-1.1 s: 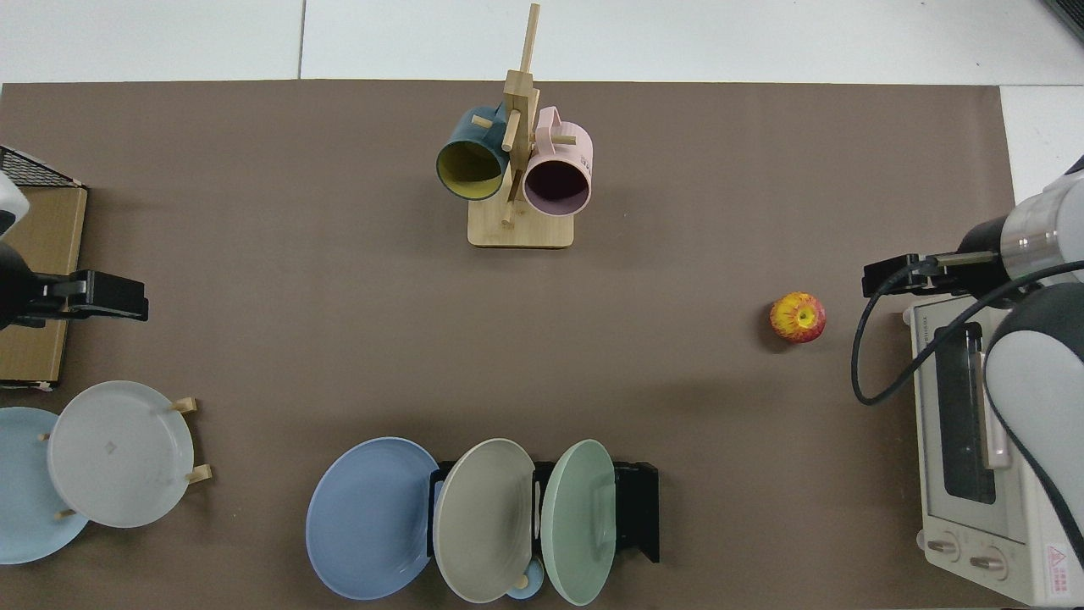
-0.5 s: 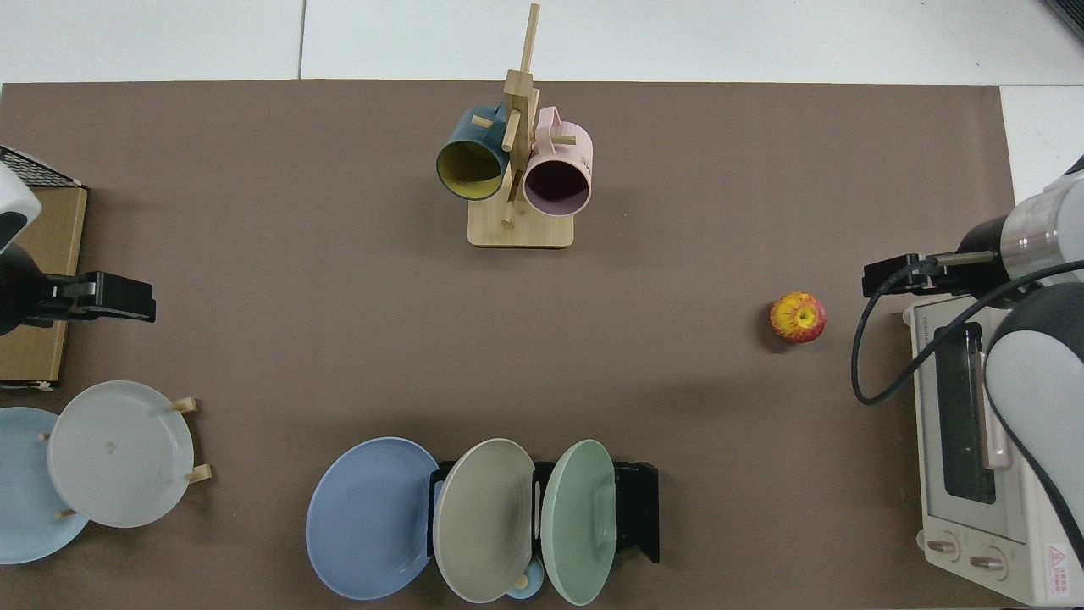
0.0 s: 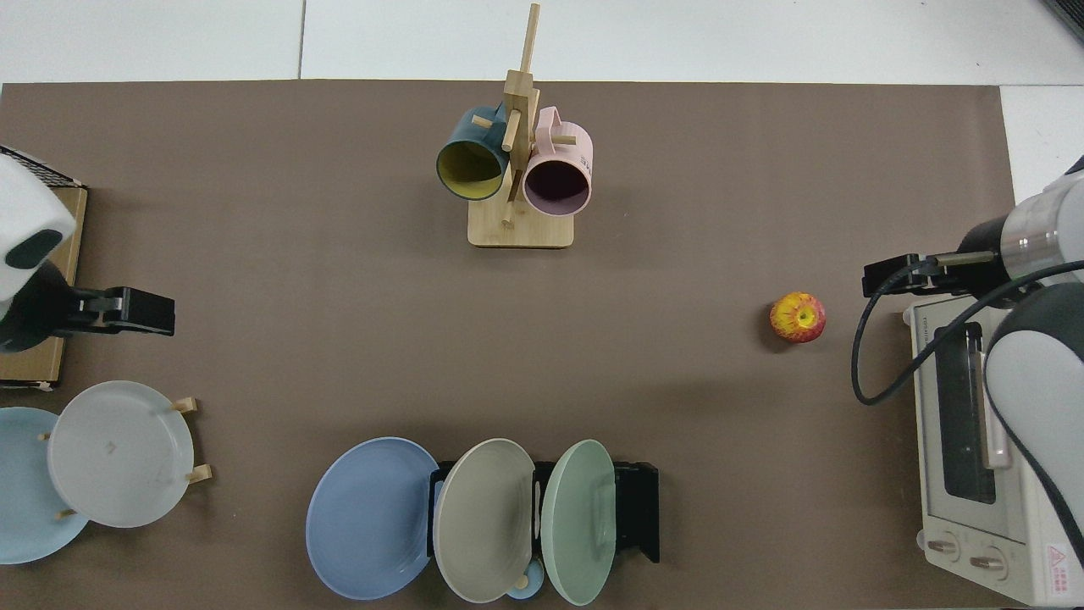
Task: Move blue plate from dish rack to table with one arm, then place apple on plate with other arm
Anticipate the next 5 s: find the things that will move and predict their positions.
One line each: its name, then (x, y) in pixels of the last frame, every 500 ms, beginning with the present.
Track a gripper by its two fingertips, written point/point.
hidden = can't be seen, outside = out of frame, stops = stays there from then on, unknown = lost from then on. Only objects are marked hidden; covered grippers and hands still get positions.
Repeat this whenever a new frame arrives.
blue plate: (374, 517) (374, 517) (374, 517) (374, 517) (374, 517) (373, 512) (355, 455) (340, 414) (394, 284) (517, 317) (528, 358)
red-yellow apple: (798, 317) (798, 317) (798, 317) (798, 317) (798, 317) (798, 316) (803, 296) (810, 276) (831, 243) (866, 260) (869, 266)
robot's left gripper: (167, 326)/(71, 329) (296, 422)/(202, 426) (334, 475)/(251, 491) (359, 477)/(286, 501) (333, 482)/(303, 489) (313, 482)/(301, 484) (285, 463)/(280, 463) (238, 370)/(234, 371) (322, 305)/(319, 306) (453, 341)/(450, 342) (462, 373)/(459, 375)
robot's right gripper: (951, 286)/(870, 288) (947, 292)/(865, 295) (863, 303)/(797, 308) (825, 324)/(767, 327) (817, 321)/(763, 323) (811, 313)/(767, 316) (816, 300)/(771, 302) (818, 266)/(770, 270) (847, 250)/(793, 255) (882, 269)/(825, 274) (883, 274)/(825, 279)

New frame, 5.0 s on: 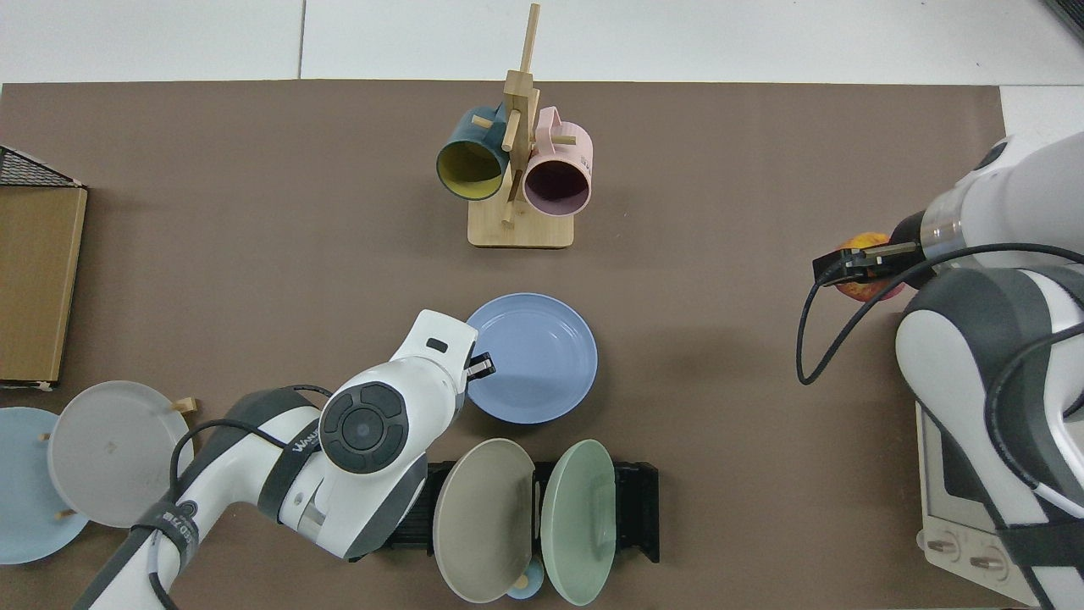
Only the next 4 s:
red-yellow apple: (869, 266) (869, 269) (852, 278) (720, 319) hidden hidden hidden hidden (534, 381)
robot's left gripper: (462, 373)/(459, 375) (468, 366)/(441, 376) (426, 322)/(363, 343) (307, 299)/(228, 316) (147, 312)/(54, 325) (156, 320)/(62, 329) (160, 324)/(67, 333) stops
robot's right gripper: (883, 274)/(825, 279) (882, 276)/(825, 281) (866, 286)/(808, 289) (736, 331)/(677, 327) (615, 377)/(560, 366) (558, 395)/(509, 383) (558, 396)/(513, 385) (562, 377)/(502, 358) (659, 318)/(588, 301)

